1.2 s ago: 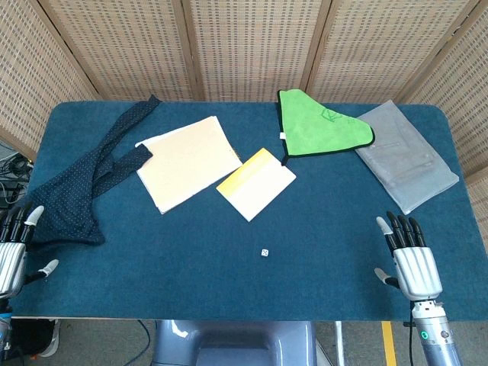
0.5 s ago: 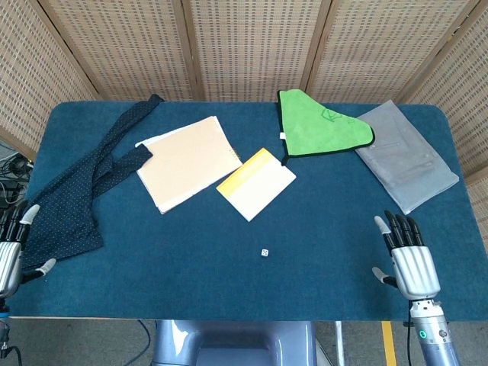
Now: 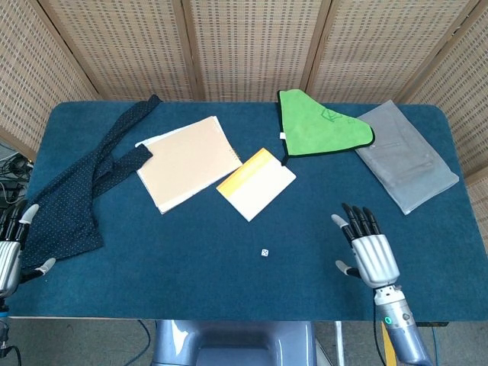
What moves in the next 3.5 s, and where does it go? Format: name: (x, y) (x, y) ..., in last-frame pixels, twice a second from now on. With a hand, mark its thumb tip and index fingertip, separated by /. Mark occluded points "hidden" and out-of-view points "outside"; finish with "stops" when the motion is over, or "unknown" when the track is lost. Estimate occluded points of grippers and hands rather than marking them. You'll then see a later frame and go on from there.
small white die: (265, 252) (265, 252) (265, 252) (265, 252) (265, 252) (266, 252) (272, 240) (295, 225)
left robot hand: (54, 259)/(37, 204) (55, 259)/(37, 204) (56, 259)/(39, 204) (49, 258)/(29, 203) (45, 257)/(24, 202) (45, 257)/(23, 202) (47, 258)/(27, 203) (50, 258)/(31, 203)
right robot hand: (336, 262)/(332, 216) (287, 262)/(284, 236) (268, 261)/(268, 242) (266, 258)/(266, 243) (264, 259)/(264, 246) (264, 258)/(265, 248) (270, 244)/(270, 235) (286, 231)/(285, 206)

